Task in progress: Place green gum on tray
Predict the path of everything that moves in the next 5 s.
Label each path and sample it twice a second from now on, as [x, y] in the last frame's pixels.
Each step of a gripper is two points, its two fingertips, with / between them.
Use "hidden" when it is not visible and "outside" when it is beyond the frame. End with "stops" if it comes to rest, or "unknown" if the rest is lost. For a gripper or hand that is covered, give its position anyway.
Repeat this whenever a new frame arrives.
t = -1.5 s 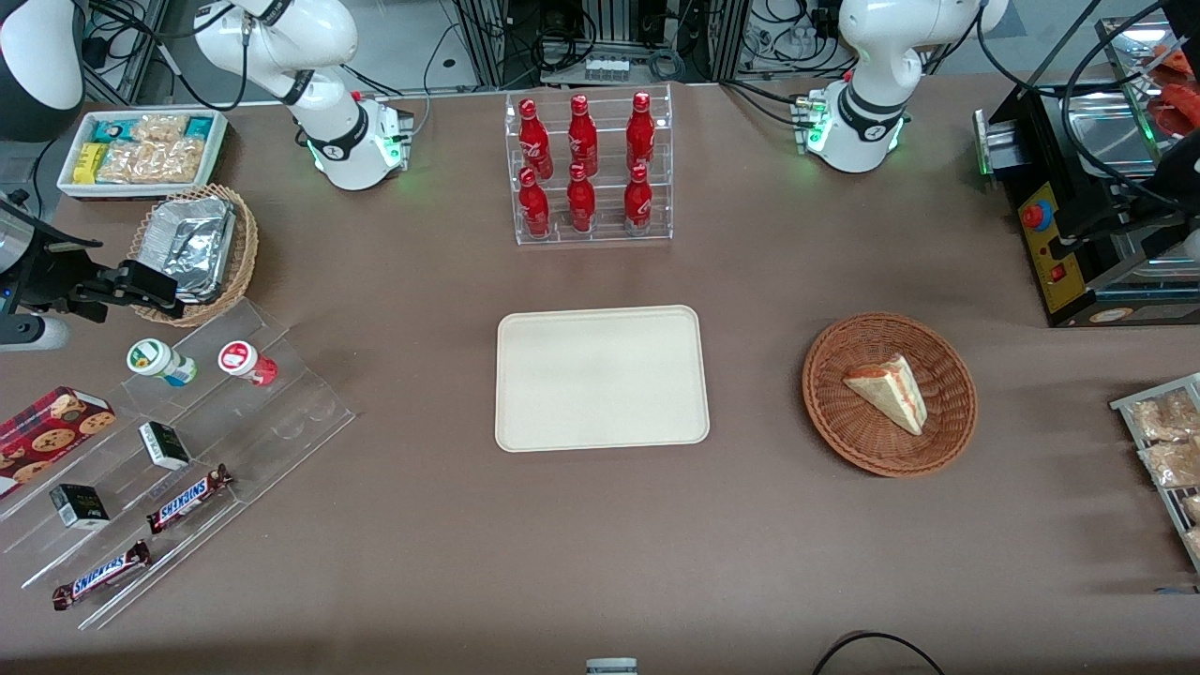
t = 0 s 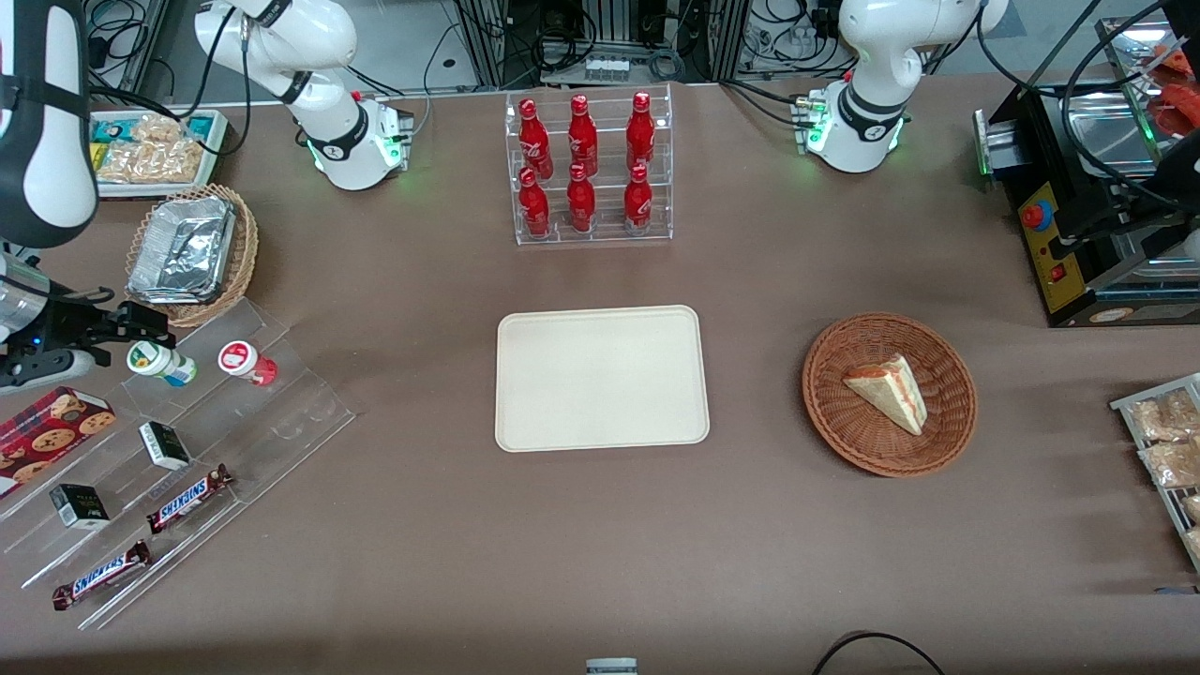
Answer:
green gum bottle: [161, 362] [161, 362] [161, 362] [161, 362] [161, 362] [161, 362] [161, 362] [161, 362] [147, 361] [171, 360] [278, 359]
gripper: [112, 360]/[172, 344] [117, 363]/[173, 337] [117, 359]/[173, 333] [124, 364]/[178, 338] [123, 365]/[178, 339] [120, 364]/[174, 339] [125, 365]/[176, 341] [131, 367]/[178, 345] [129, 366]/[164, 350] [110, 365]/[147, 346] [222, 363]/[259, 345]

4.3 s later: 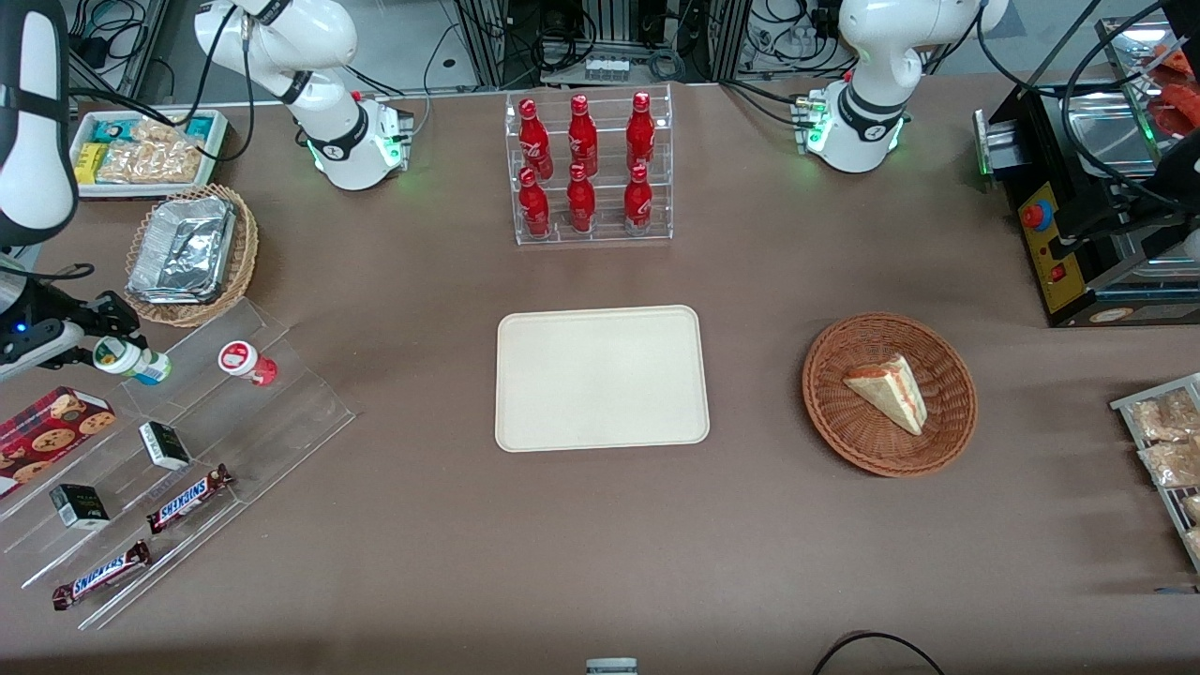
green gum bottle: [131, 360] [239, 359] [321, 358] hidden hidden hidden hidden [600, 373] stops
gripper: [108, 364]/[143, 346] [164, 366]/[202, 347] [340, 358]/[377, 345] [476, 375]/[512, 370] [556, 377]/[588, 373] [571, 375]/[602, 372] [588, 369]/[619, 365] [587, 369]/[617, 365] [572, 374]/[621, 369] [515, 369]/[570, 367] [385, 345]/[445, 348]

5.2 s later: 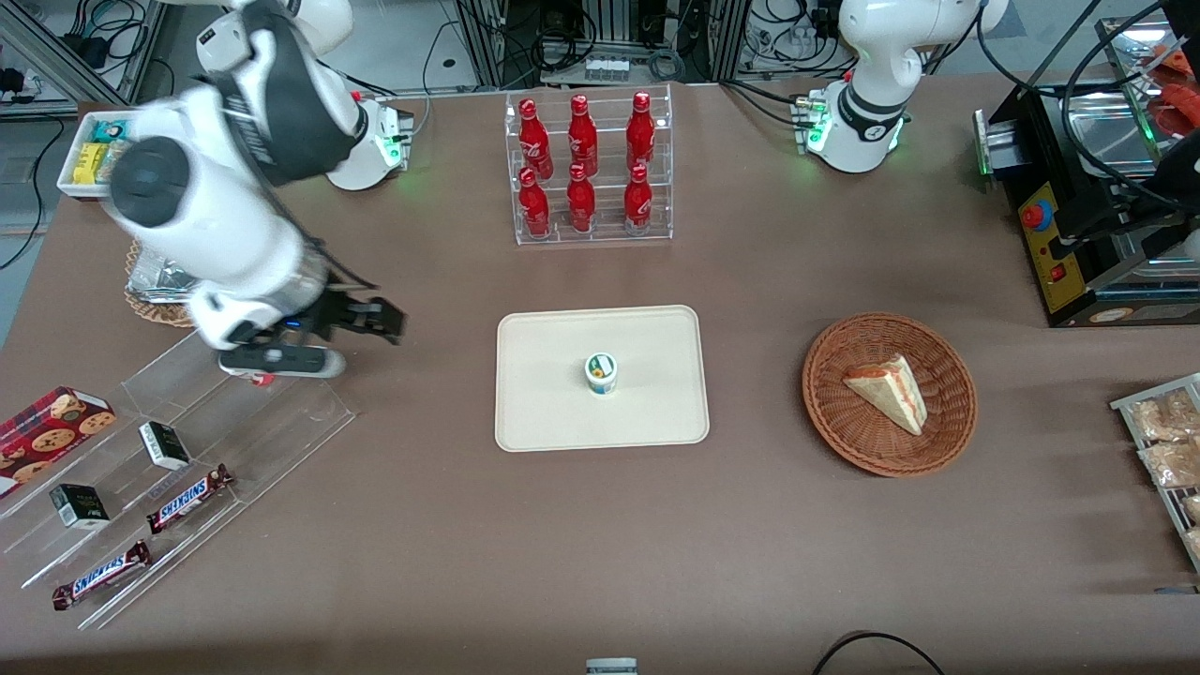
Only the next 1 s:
gripper: [332, 335]/[394, 339] [188, 318]/[251, 318] [127, 302]/[192, 300]

